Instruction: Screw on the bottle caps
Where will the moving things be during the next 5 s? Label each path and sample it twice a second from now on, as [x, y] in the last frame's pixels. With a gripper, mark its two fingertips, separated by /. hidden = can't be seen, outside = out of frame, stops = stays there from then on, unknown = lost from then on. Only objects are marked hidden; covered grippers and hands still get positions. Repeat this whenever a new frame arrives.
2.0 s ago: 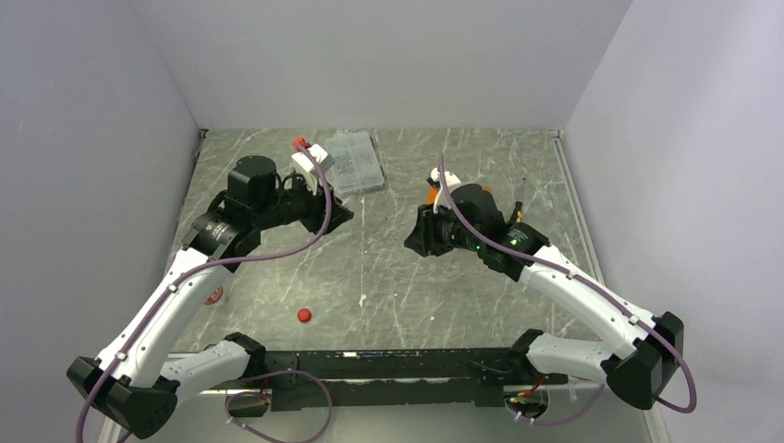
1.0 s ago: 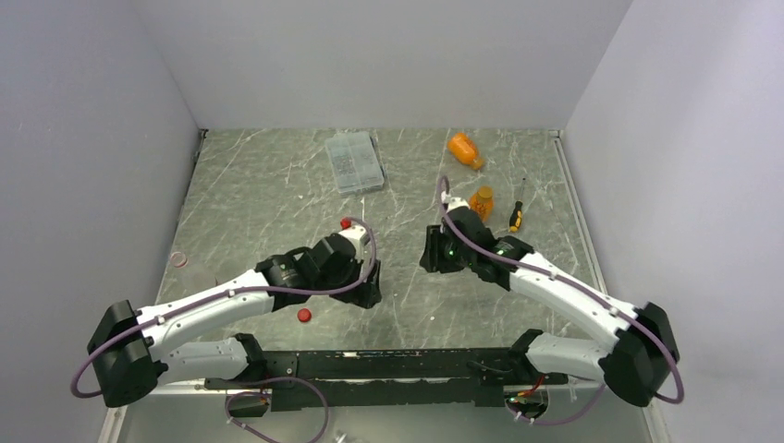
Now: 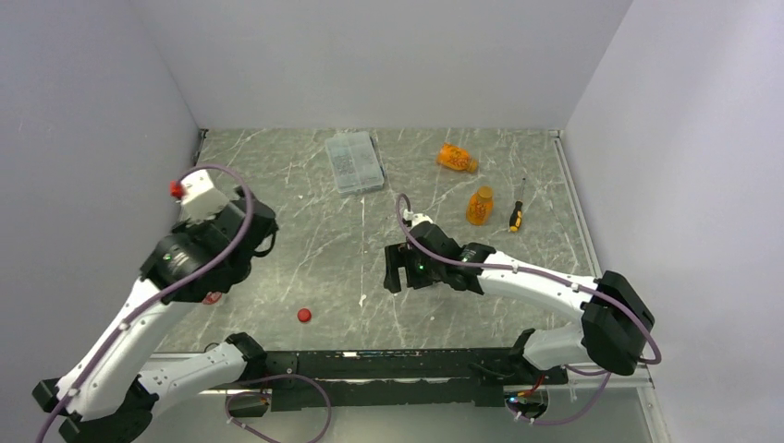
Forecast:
clear bottle with red label: [201, 281] [201, 281] [201, 281] [201, 281] [222, 269] [296, 264] [357, 262] [366, 257] [371, 226] [353, 214] [342, 213]
robot's left gripper: [221, 239]/[260, 215] [167, 248]/[206, 217] [143, 266]/[177, 234] [166, 260]/[193, 237] [189, 248]/[201, 241] [292, 215]/[302, 214] [349, 222]/[357, 224] [341, 210]/[367, 216] [323, 206]/[352, 215] [338, 215]/[367, 228] [346, 214]/[361, 222]
robot's right gripper: [386, 283]/[415, 276] [378, 284]/[406, 275] [378, 285]/[405, 275] [380, 285]/[407, 274] [379, 283]/[405, 272] [356, 265]/[380, 244] [335, 255]/[358, 230] [348, 237]/[355, 233] [363, 203]/[372, 203] [346, 187]/[354, 188] [334, 190]/[350, 193]

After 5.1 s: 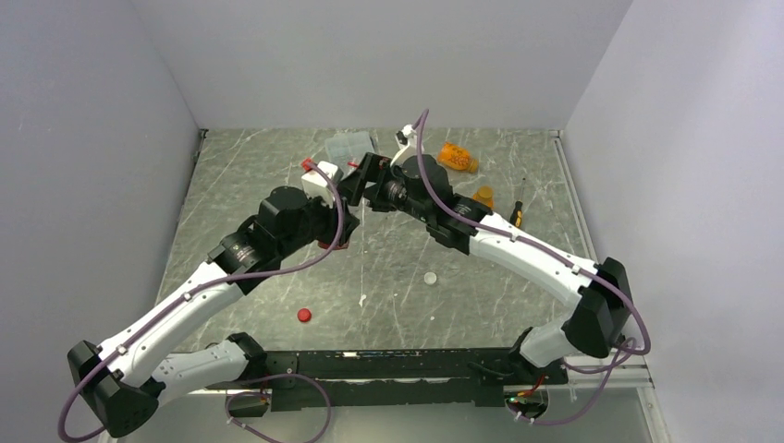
clear bottle with red label: [339, 214] [307, 199] [270, 178] [252, 178] [249, 179] [262, 179] [310, 200] [353, 234] [364, 248] stops
red bottle cap: [304, 314] [304, 314] [304, 314] hidden hidden hidden [398, 228] [407, 217] [409, 214] [405, 219] [401, 224]
robot's left gripper: [342, 213]/[357, 220] [293, 204]/[311, 207] [271, 178]/[290, 181] [248, 183]/[269, 184] [246, 183]/[268, 184] [262, 183]/[282, 186] [317, 203]/[331, 211] [357, 241]/[362, 256] [367, 253]/[369, 270] stops
robot's right gripper: [334, 187]/[361, 192] [368, 220]/[400, 217] [310, 304]/[332, 285] [300, 317]/[312, 303] [297, 322]/[308, 308] [314, 314]/[321, 306] [377, 252]/[386, 249] [415, 212]/[421, 209] [409, 217]/[410, 213] [404, 222]/[405, 218] [401, 227]/[402, 222]

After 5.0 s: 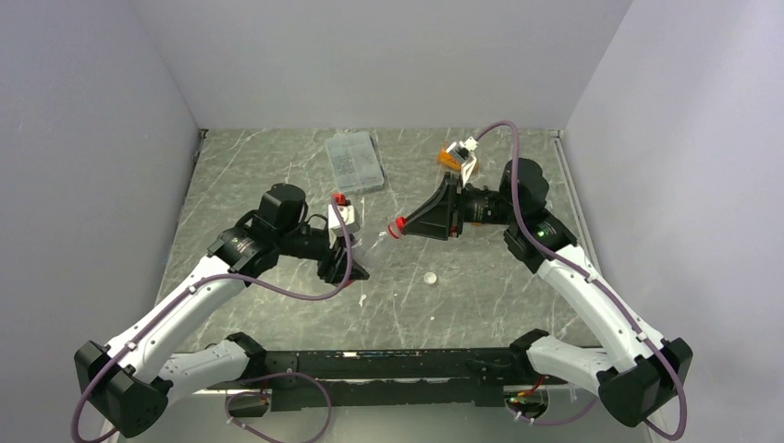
clear bottle with red label: [366, 253] [358, 264] [347, 256] [342, 242] [356, 242] [363, 263] [364, 270] [364, 272] [358, 261] [346, 235] [351, 232]
red bottle cap: [401, 224] [389, 235] [381, 225] [379, 215] [390, 217] [394, 238] [396, 246] [396, 247] [391, 236] [381, 213] [388, 214]
robot's left gripper: [368, 259]/[369, 276] [362, 272]/[363, 288] [348, 253]/[354, 268] [340, 238]/[348, 254] [360, 240]/[366, 256] [366, 272]/[367, 288] [369, 277]/[368, 293] [369, 279]/[368, 294] [365, 265]/[367, 282] [342, 227]/[350, 244] [341, 220]/[349, 236]
robot's right gripper: [401, 228]/[402, 223] [390, 242]/[391, 236] [379, 227]/[384, 223] [375, 212]/[381, 215] [383, 218]/[410, 217] [392, 256]/[405, 232] [395, 259]/[403, 237] [395, 252]/[399, 241] [391, 241]/[397, 233] [374, 208]/[383, 208] [371, 203]/[390, 209]

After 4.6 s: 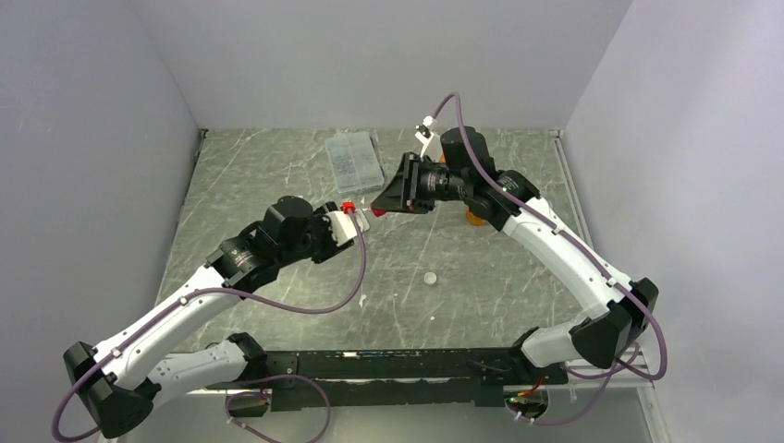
clear bottle with red label: [344, 230] [354, 232] [365, 257] [366, 263] [363, 253] [358, 235] [362, 226] [372, 221] [401, 212] [431, 204] [428, 204]
red bottle cap: [379, 209] [391, 216] [398, 233] [399, 238] [396, 229] [392, 217] hidden hidden hidden hidden hidden
robot's left gripper: [337, 222]/[345, 239] [351, 225]/[358, 243] [369, 259]/[370, 276] [373, 268]/[373, 284] [372, 259]/[372, 275] [360, 232]/[366, 249] [363, 223]/[370, 240] [366, 215]/[377, 239] [345, 198]/[372, 227] [334, 195]/[363, 222] [333, 196]/[362, 221]
robot's right gripper: [373, 206]/[381, 208] [378, 204]/[405, 206] [404, 237]/[420, 216] [398, 247]/[406, 232] [396, 237]/[402, 230] [387, 213]/[395, 211] [382, 211]/[396, 209] [389, 205]/[399, 204] [420, 188]/[432, 186] [433, 189]/[445, 188] [429, 190]/[444, 187]

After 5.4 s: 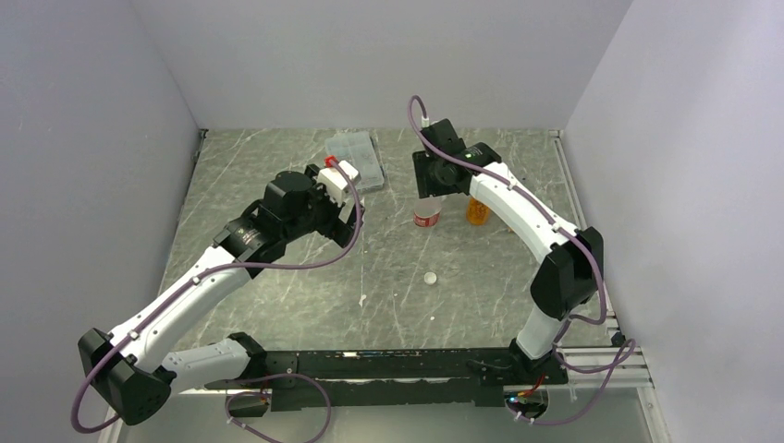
robot's left gripper: [333, 197]/[362, 222] [333, 197]/[362, 223] [333, 198]/[362, 223] [328, 196]/[357, 219] [323, 197]/[352, 219] [320, 195]/[350, 216] stops
robot's right gripper: [425, 193]/[445, 189] [415, 196]/[445, 190] [457, 134]/[491, 143] [476, 137]/[491, 161] [470, 142]/[474, 170] [469, 148]/[470, 173] [468, 148]/[470, 167] [467, 149]/[470, 162] [464, 143]/[475, 161] [461, 145]/[475, 160] [460, 146]/[469, 155]

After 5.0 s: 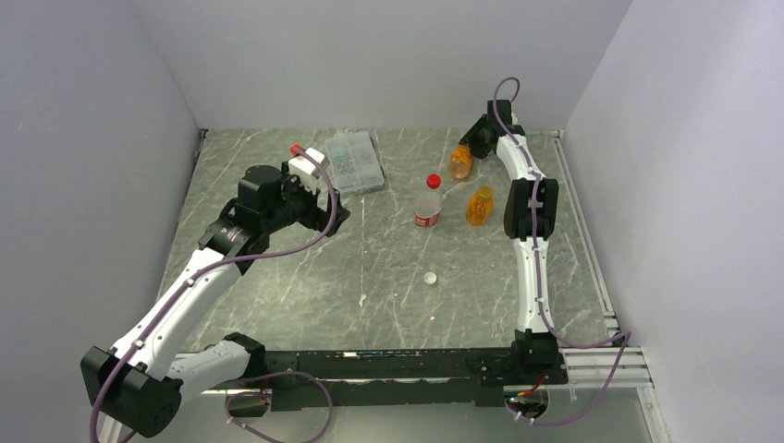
orange bottle: [461, 162] [459, 167] [461, 163] [463, 137] [440, 112] [381, 134] [370, 148] [365, 152] [359, 168] [356, 179] [356, 184]
robot's left gripper: [319, 193]/[349, 212] [319, 193]/[349, 211] [320, 195]/[350, 210] [326, 182]/[355, 190] [340, 155]/[364, 160] [348, 139]/[366, 145] [353, 151]/[367, 152] [362, 157]/[370, 155] [358, 171]/[364, 175] [355, 178]/[367, 191] [355, 179]/[368, 193]
robot's right gripper: [460, 147]/[468, 155] [458, 152]/[466, 159] [461, 144]/[470, 150] [467, 114]/[476, 121] [443, 69]/[452, 77] [367, 98]/[378, 103] [357, 110]/[368, 114] [351, 116]/[362, 120] [358, 124]/[383, 129] [352, 150]/[378, 147] [351, 160]/[377, 154]

